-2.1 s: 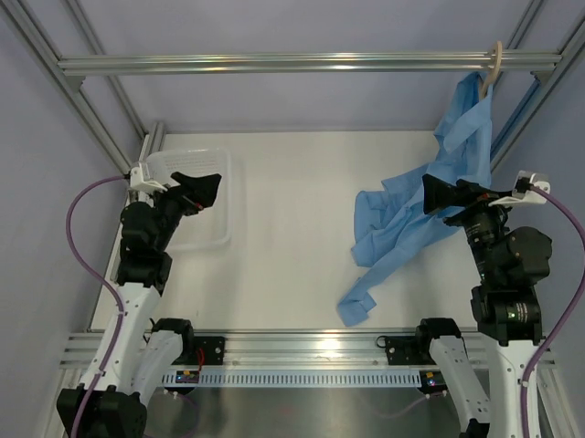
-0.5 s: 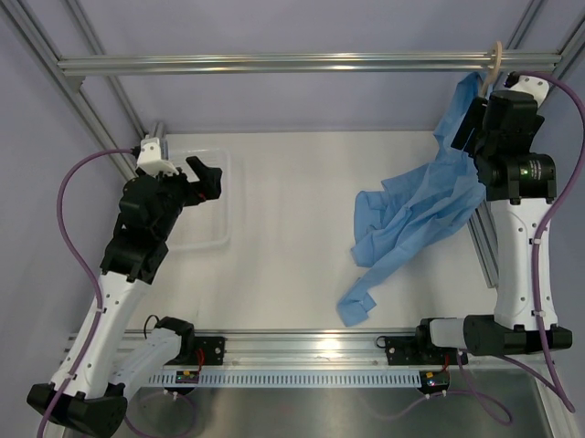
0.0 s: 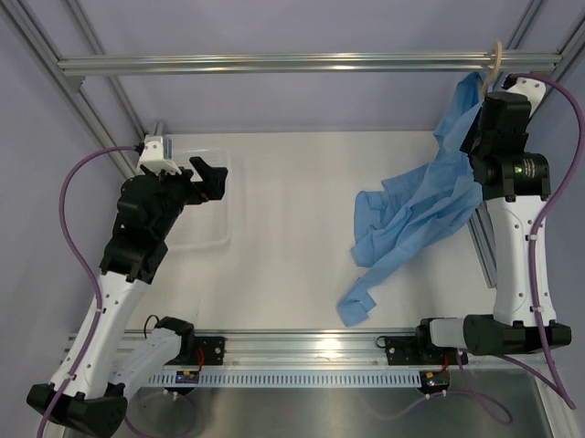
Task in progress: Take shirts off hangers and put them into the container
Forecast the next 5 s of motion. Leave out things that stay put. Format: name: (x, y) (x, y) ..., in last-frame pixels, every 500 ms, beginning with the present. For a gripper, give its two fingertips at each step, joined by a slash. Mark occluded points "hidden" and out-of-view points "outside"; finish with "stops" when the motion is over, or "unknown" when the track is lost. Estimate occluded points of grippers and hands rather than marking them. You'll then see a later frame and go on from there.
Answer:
light blue shirt: (431, 201) (432, 200) (426, 205) (422, 212) (419, 215) (416, 214) (412, 212) (407, 209) (405, 203) stops
beige wooden hanger: (478, 109) (489, 105) (456, 115) (431, 126) (428, 129) (427, 128) (423, 124) (417, 122) (410, 120) stops
robot's left gripper: (193, 171)/(226, 169) (199, 172)/(230, 171) (209, 166)/(239, 168) (238, 155)/(260, 160) (244, 154)/(265, 162) (250, 156)/(270, 166) (253, 160)/(272, 169) (254, 163)/(273, 173) stops
robot's right gripper: (479, 140)/(495, 145) (486, 135)/(486, 135) (468, 126)/(468, 126) (449, 134)/(449, 134) (444, 137)/(444, 137) (452, 132)/(452, 132) (445, 134)/(445, 134) (429, 139)/(442, 141) (432, 143)/(433, 143) (431, 140)/(432, 140) (434, 139)/(435, 139)

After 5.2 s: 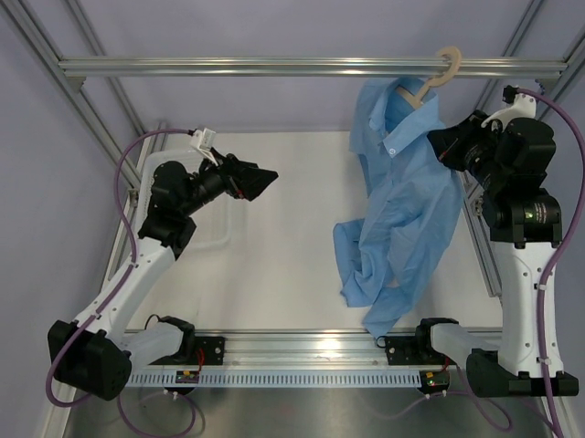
light blue shirt: (404, 200) (407, 197) (417, 195) (427, 210) (415, 219) (403, 223) (399, 225) (395, 227) (394, 228) (386, 231) (348, 224)
beige wooden hanger: (407, 119) (414, 117) (422, 112) (417, 123) (383, 148) (361, 160) (359, 162) (356, 164) (356, 164) (353, 166) (317, 156)
robot's left gripper: (258, 166)/(277, 173) (256, 164)/(275, 172) (257, 165)/(275, 173) (258, 165)/(276, 175) (292, 155)/(313, 173) (322, 154)/(339, 166) (332, 139)/(350, 151) (346, 136)/(364, 147) (356, 134)/(360, 137) (352, 138)/(357, 141) (307, 106)/(313, 109)
robot's right gripper: (434, 134)/(435, 135) (436, 133)/(437, 133) (455, 110)/(456, 111) (452, 124)/(453, 125) (412, 163)/(413, 163) (401, 164)/(401, 164) (396, 169)/(397, 169) (398, 170)/(398, 170) (398, 171)/(398, 171) (392, 172)/(403, 171) (374, 204)/(387, 196)

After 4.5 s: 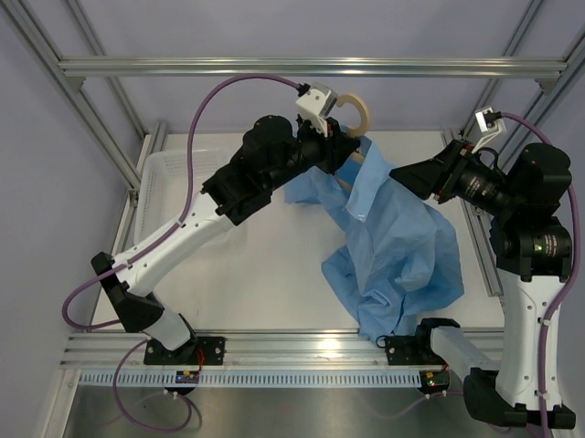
light blue shirt: (388, 232) (350, 224) (327, 220) (327, 220) (324, 219) (324, 219) (324, 219) (324, 218) stops
beige wooden hanger: (355, 167) (318, 156) (297, 151) (296, 151) (293, 148) (293, 148) (294, 150) (292, 147) (290, 145) (288, 143) (284, 145)
robot's left gripper: (352, 138)/(357, 141) (307, 106)/(313, 109) (300, 117)/(306, 119) (297, 115)/(302, 118) (295, 114)/(301, 116) (297, 114)/(302, 116) (298, 114)/(303, 117) (299, 115)/(304, 117) (292, 110)/(297, 112) (292, 110)/(297, 112) (286, 111)/(292, 113)
robot's right gripper: (392, 172)/(403, 171) (374, 204)/(387, 196) (376, 201)/(394, 193) (380, 198)/(392, 192) (380, 201)/(390, 196) (379, 197)/(390, 192) (382, 201)/(382, 201) (386, 203)/(386, 203) (382, 207)/(392, 202) (377, 205)/(387, 200) (381, 201)/(405, 188)

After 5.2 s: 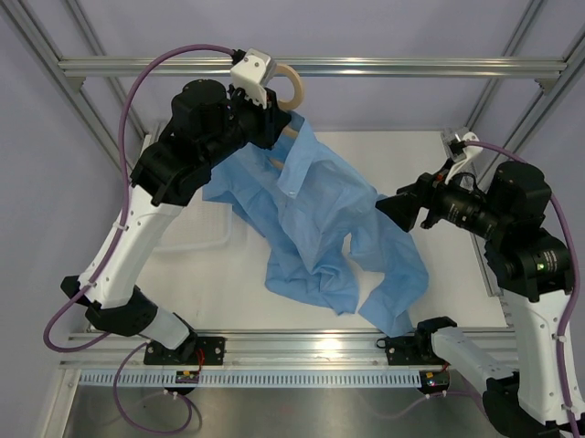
light blue shirt: (318, 216) (319, 217) (319, 218) (320, 216) (317, 208) (278, 185) (290, 201) (295, 206) (295, 207) (301, 213) (302, 218)
beige wooden hanger: (281, 147) (283, 147) (284, 147) (281, 144) (262, 134) (220, 111) (245, 130) (250, 135) (251, 135) (264, 141) (272, 146)
robot's left gripper: (283, 113)/(289, 115) (286, 114)/(292, 117) (284, 109)/(289, 112) (282, 114)/(287, 116) (265, 105)/(271, 107) (211, 77)/(217, 77) (239, 99)/(244, 100) (244, 102)/(249, 104) (247, 103)/(251, 104) (260, 108)/(265, 110) (268, 116)/(273, 118)
robot's right gripper: (377, 202)/(397, 190) (373, 211)/(384, 203) (377, 211)/(379, 210) (408, 215)/(408, 215) (460, 229)/(460, 229) (458, 237)/(472, 238) (366, 194)/(377, 183) (357, 199)/(362, 188) (346, 196)/(346, 196) (377, 204)/(377, 204) (380, 217)/(380, 217)

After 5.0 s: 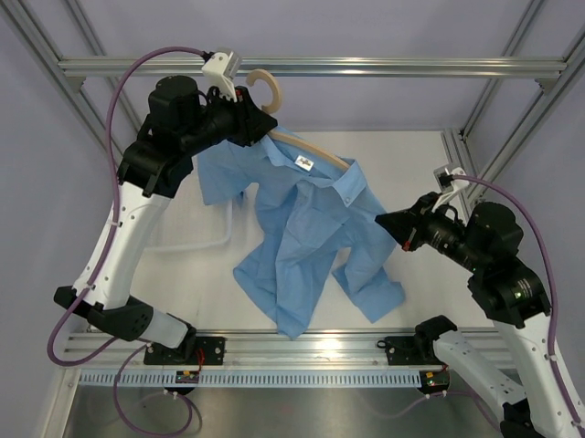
light blue shirt: (302, 217) (313, 226) (305, 221) (297, 216) (293, 219) (287, 224) (294, 236) (318, 250) (349, 263) stops
beige wooden hanger: (271, 146) (277, 157) (263, 152) (248, 147) (243, 143) (250, 138) (260, 147) (295, 181) (324, 206) (325, 204) (322, 190)
robot's left gripper: (268, 116)/(273, 118) (274, 128)/(278, 129) (257, 130)/(262, 130) (234, 119)/(239, 118) (238, 116)/(242, 115) (241, 108)/(244, 107) (263, 113)/(266, 113) (309, 158)/(312, 162) (335, 164)/(338, 169) (331, 167)/(333, 172) (328, 152)/(332, 156)
robot's right gripper: (380, 217)/(380, 217) (404, 224)/(404, 224) (391, 211)/(391, 211) (352, 191)/(352, 191) (304, 208)/(304, 208) (291, 191)/(291, 191) (340, 210)/(340, 210) (380, 226)/(380, 226) (424, 214)/(424, 214) (383, 215)/(385, 215) (389, 191)/(407, 188)

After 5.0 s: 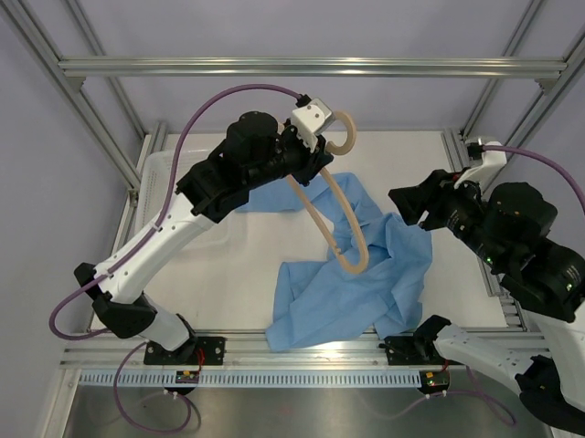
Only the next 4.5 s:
beige wooden hanger: (322, 190) (324, 186) (325, 188) (326, 192) (331, 192) (334, 190) (331, 190) (339, 165) (360, 137) (381, 126)
robot's left gripper: (328, 152)/(332, 156) (330, 144)/(334, 149) (332, 152)/(337, 156) (335, 156)/(339, 160) (341, 157)/(345, 161) (342, 157)/(346, 161) (328, 154)/(349, 176) (282, 143)/(317, 169) (238, 145)/(278, 160) (237, 149)/(277, 164)
robot's right gripper: (389, 190)/(407, 188) (353, 202)/(363, 198) (355, 201)/(366, 196) (354, 201)/(364, 196) (350, 206)/(356, 203) (349, 210)/(356, 206) (355, 207)/(355, 207) (360, 203)/(360, 203) (383, 145)/(383, 145) (393, 140)/(393, 140)

